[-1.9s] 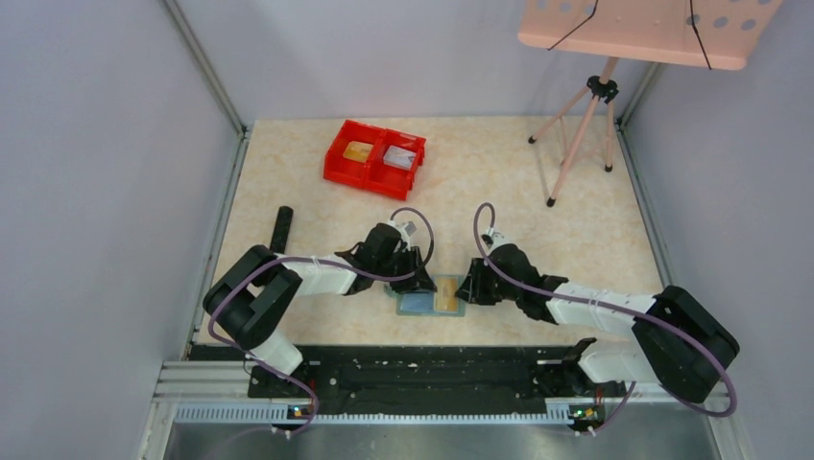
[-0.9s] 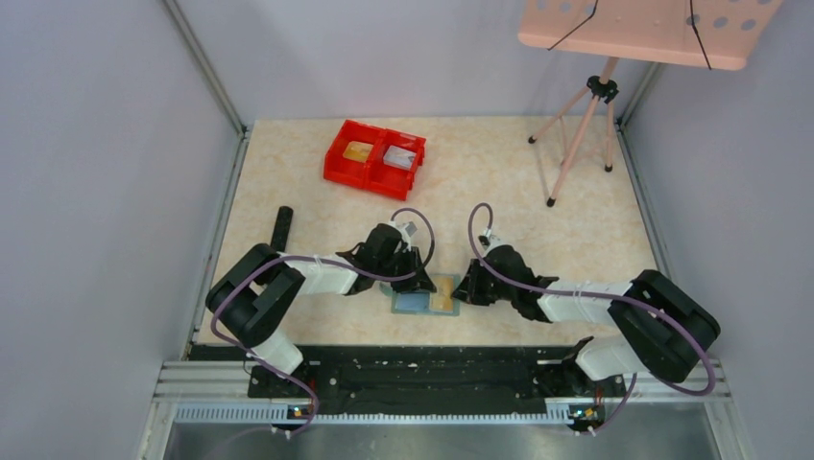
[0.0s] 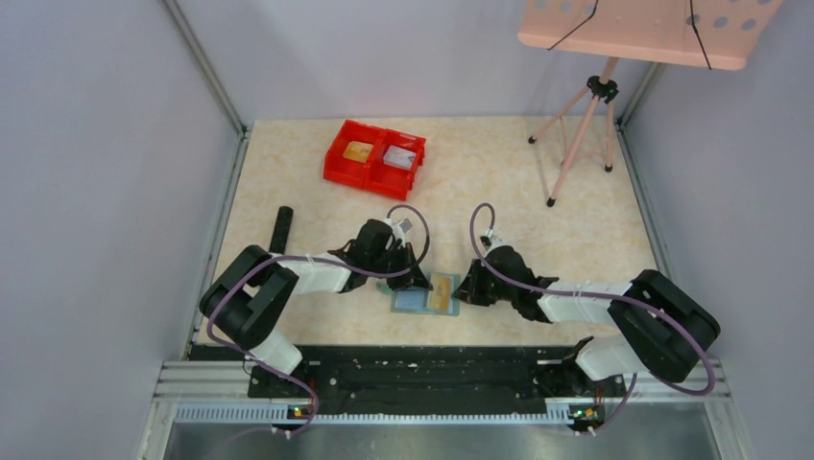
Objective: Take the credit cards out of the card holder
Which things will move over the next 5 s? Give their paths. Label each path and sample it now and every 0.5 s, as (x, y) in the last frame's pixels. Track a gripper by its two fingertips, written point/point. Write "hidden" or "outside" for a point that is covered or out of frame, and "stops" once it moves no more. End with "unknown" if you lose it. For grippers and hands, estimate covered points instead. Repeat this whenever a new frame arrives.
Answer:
gold credit card: (440, 292) (438, 291) (436, 290) (428, 288) (420, 285) (402, 261) (421, 282) (424, 288) (426, 268) (436, 239) (444, 231)
robot's left gripper: (433, 288)/(433, 288) (434, 287)/(434, 287) (430, 284)/(430, 284) (424, 284)/(424, 284) (412, 280)/(412, 280) (395, 259)/(395, 259) (414, 278)/(414, 278) (420, 290)/(420, 290) (399, 257)/(410, 257) (405, 238)/(413, 238) (421, 235)/(427, 234)
robot's right gripper: (453, 295)/(453, 295) (453, 295)/(453, 295) (453, 295)/(454, 295) (454, 295)/(454, 295) (455, 295)/(455, 295) (456, 286)/(459, 286) (440, 276)/(452, 261) (438, 288)/(438, 287) (437, 267)/(437, 267) (453, 242)/(453, 242) (463, 231)/(463, 231)

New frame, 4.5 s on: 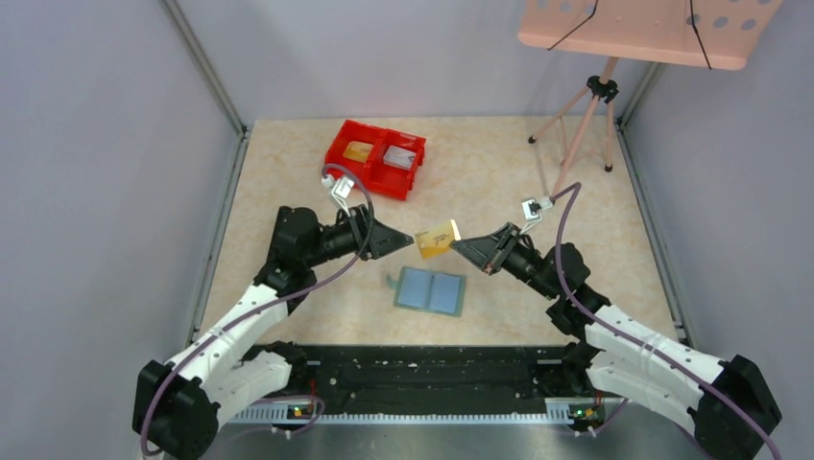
gold credit card: (436, 239) (444, 231) (448, 230) (436, 222) (363, 173) (344, 163) (340, 155) (351, 148) (357, 143) stops
robot's left gripper: (405, 238)/(412, 238) (421, 235)/(427, 234) (427, 232)/(429, 232) (425, 224)/(425, 224) (353, 172)/(353, 172) (324, 158)/(324, 158) (333, 153)/(333, 153) (342, 141)/(342, 141) (348, 140)/(348, 140) (351, 134)/(351, 134) (352, 132)/(356, 131)
robot's right gripper: (453, 242)/(453, 242) (464, 231)/(464, 231) (463, 236)/(463, 236) (462, 240)/(463, 241) (462, 252)/(474, 254) (459, 255)/(478, 253) (445, 245)/(468, 244) (436, 233)/(461, 233) (433, 227)/(460, 226) stops

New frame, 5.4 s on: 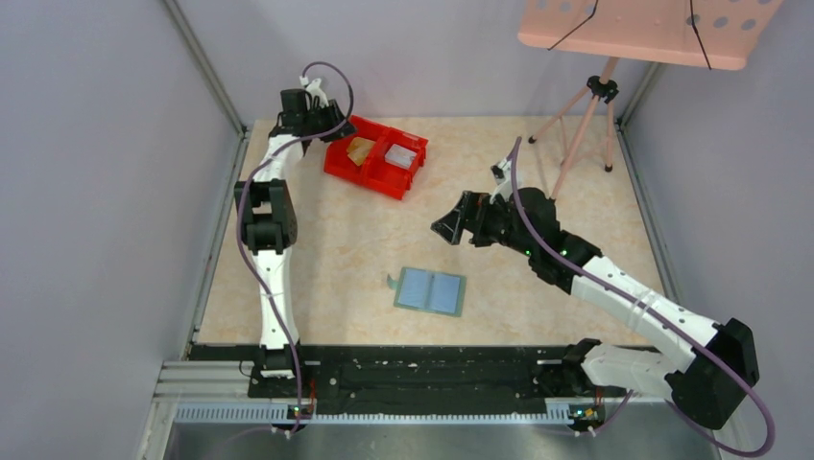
robot's left gripper: (351, 130)/(356, 129) (348, 142)/(355, 140) (360, 157)/(367, 155) (368, 165)/(376, 163) (371, 169)/(380, 168) (355, 163)/(366, 163) (359, 171)/(368, 171) (364, 171)/(372, 172) (367, 179)/(374, 179) (365, 172)/(372, 172) (360, 171)/(368, 171)
robot's right gripper: (434, 225)/(461, 224) (435, 226)/(462, 225) (444, 228)/(470, 226) (448, 234)/(473, 232) (449, 236)/(473, 234) (448, 236)/(472, 235) (444, 236)/(469, 235) stops

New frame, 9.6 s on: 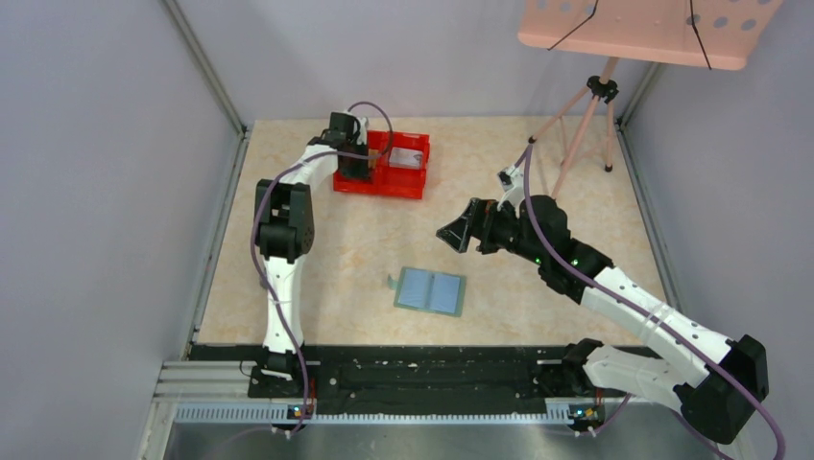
robot's left gripper: (365, 177)/(368, 177) (360, 173)/(364, 173) (357, 171)/(361, 171) (357, 169)/(360, 169) (358, 167)/(362, 166) (365, 171)/(370, 171) (361, 159)/(366, 159) (361, 171)/(365, 171) (344, 137)/(353, 136) (371, 216)/(390, 216) (384, 273)/(400, 273)
robot's right gripper: (439, 231)/(465, 229) (439, 230)/(465, 227) (441, 229)/(467, 226) (441, 229)/(467, 226) (441, 229)/(467, 226) (441, 229)/(467, 226) (441, 230)/(468, 226) (441, 230)/(468, 226) (444, 237)/(473, 234) (453, 255)/(479, 255) (453, 265)/(477, 266)

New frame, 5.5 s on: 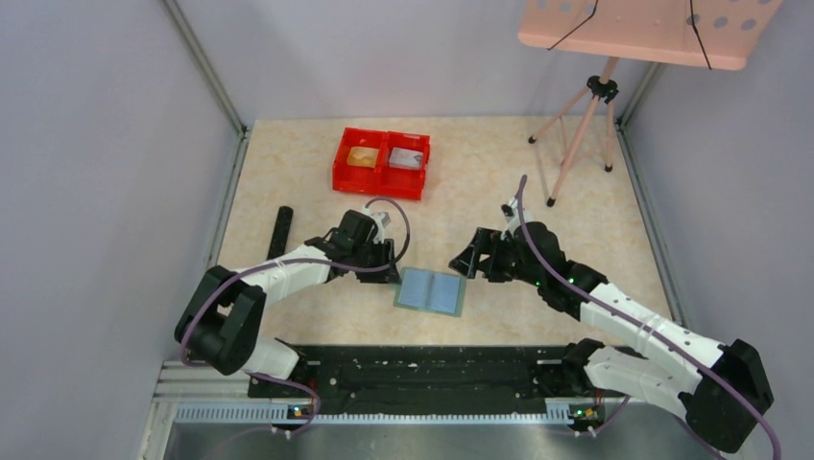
robot's left gripper: (389, 282)/(401, 282) (404, 290)/(404, 290) (410, 279)/(410, 279) (410, 282)/(410, 282) (410, 281)/(410, 281) (410, 282)/(410, 282) (399, 287)/(400, 287) (392, 288)/(399, 288) (379, 279)/(388, 277) (339, 255)/(349, 251) (340, 261)/(350, 258)
robot's right gripper: (451, 263)/(475, 265) (436, 277)/(461, 278) (425, 287)/(449, 288) (420, 288)/(439, 289) (420, 291)/(440, 292) (424, 293)/(442, 294) (441, 291)/(460, 291) (431, 285)/(452, 285) (405, 285)/(432, 282) (408, 291)/(434, 285) (412, 289)/(430, 285)

